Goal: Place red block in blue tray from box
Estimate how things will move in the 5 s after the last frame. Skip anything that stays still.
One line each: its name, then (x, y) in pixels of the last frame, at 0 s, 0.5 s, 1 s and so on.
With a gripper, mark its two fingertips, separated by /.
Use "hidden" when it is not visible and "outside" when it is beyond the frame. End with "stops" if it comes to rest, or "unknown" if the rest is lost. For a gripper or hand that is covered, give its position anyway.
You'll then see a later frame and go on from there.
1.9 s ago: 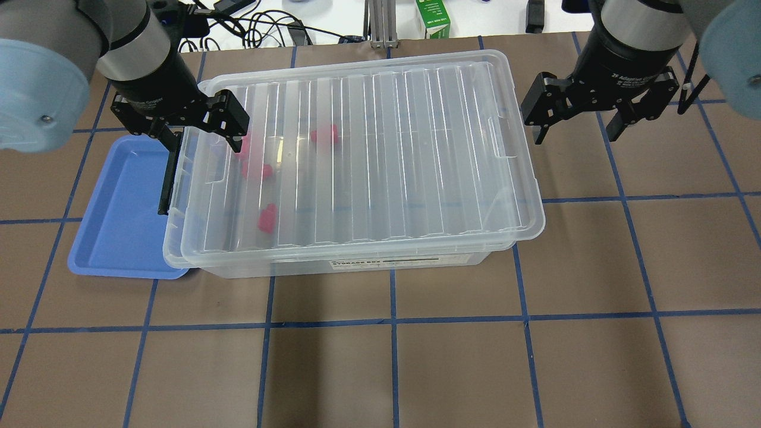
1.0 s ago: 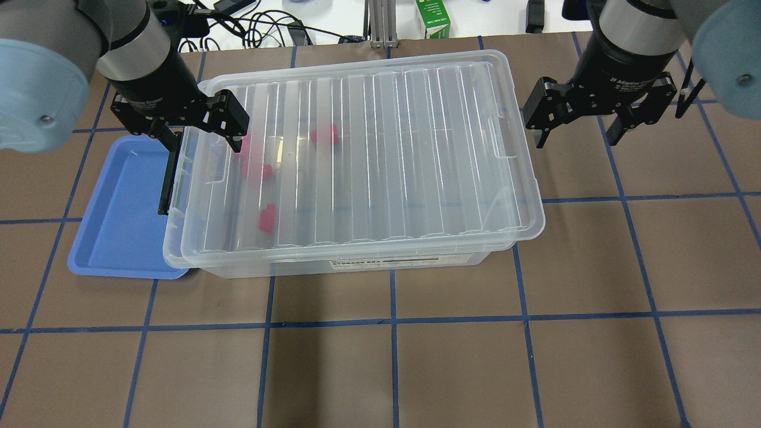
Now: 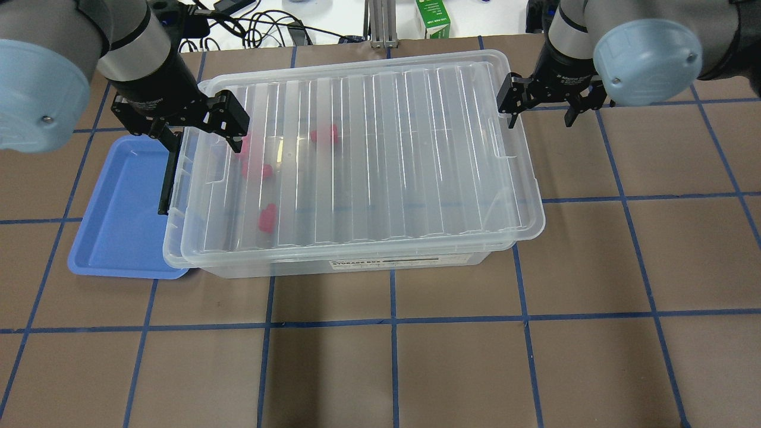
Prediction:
clear plastic box lid: (358, 155) (358, 155) (359, 154) (377, 152) (403, 149) (441, 147) (470, 145) (484, 145) stops
robot's left gripper: (179, 148)/(238, 148) (179, 148)/(238, 148) (179, 147)/(238, 147) (179, 147)/(238, 148) (179, 148)/(238, 148) (180, 148)/(239, 148) (183, 152)/(241, 152) (201, 154)/(254, 157) (226, 183)/(271, 190) (235, 200)/(276, 209) (242, 209)/(281, 219)
robot's right gripper: (512, 123)/(565, 122) (512, 133)/(563, 133) (510, 139)/(560, 139) (527, 137)/(577, 139) (554, 133)/(604, 136) (593, 131)/(644, 133) (627, 132)/(679, 130) (643, 133)/(696, 129) (646, 125)/(701, 121) (649, 117)/(707, 116) (644, 121)/(701, 121)

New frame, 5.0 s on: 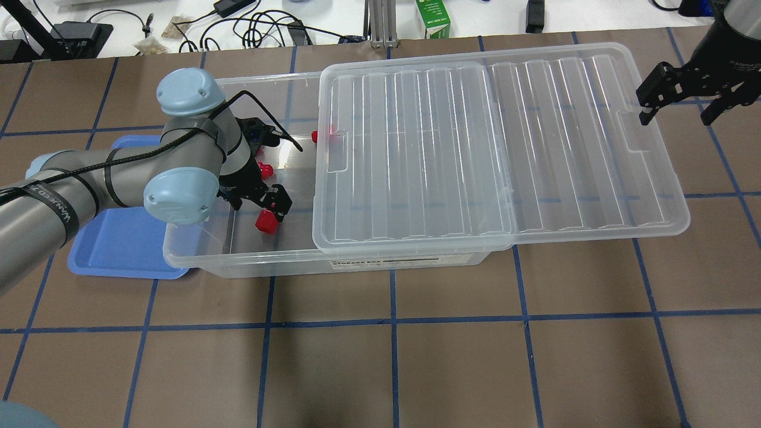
red block: (269, 219) (268, 218) (267, 218) (259, 202) (228, 179) (172, 169) (116, 159) (126, 174) (144, 192) (150, 199) (150, 199)
robot's left gripper: (242, 209)/(281, 219) (248, 218)/(284, 226) (260, 221)/(276, 225) (257, 208)/(271, 211) (221, 169)/(238, 172) (127, 147)/(144, 148) (105, 167)/(120, 168) (126, 193)/(140, 194) (117, 186)/(141, 187) (97, 165)/(137, 167) (114, 136)/(160, 140)
robot's right gripper: (644, 121)/(701, 121) (645, 123)/(702, 123) (644, 122)/(701, 123) (644, 122)/(701, 122) (646, 125)/(703, 125) (657, 126)/(716, 124) (669, 131)/(727, 130) (678, 137)/(737, 136) (682, 142)/(739, 141) (672, 153)/(727, 153) (656, 149)/(710, 150)

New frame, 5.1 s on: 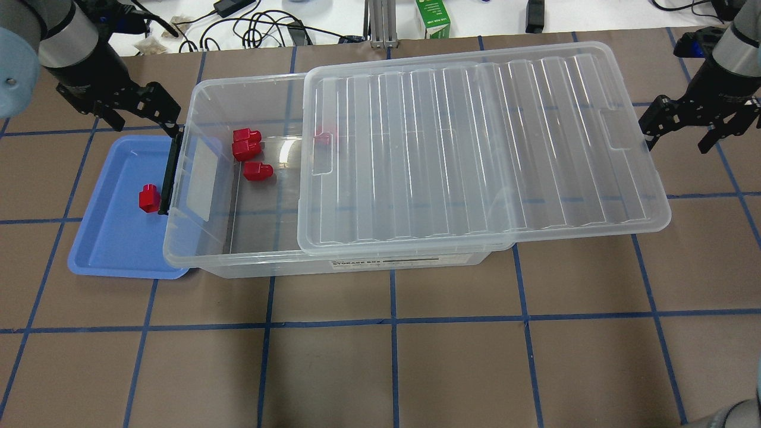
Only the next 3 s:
clear plastic box lid: (471, 145) (437, 147) (400, 150) (365, 154) (353, 155) stops
robot's left gripper: (125, 129)/(174, 134) (175, 128)/(228, 132) (185, 132)/(240, 136) (179, 132)/(234, 137) stops
robot's right gripper: (647, 147)/(700, 149) (612, 142)/(664, 146) (573, 142)/(625, 147) (537, 146)/(589, 152) (524, 145)/(576, 153) (532, 126)/(586, 134) (535, 122)/(597, 133)

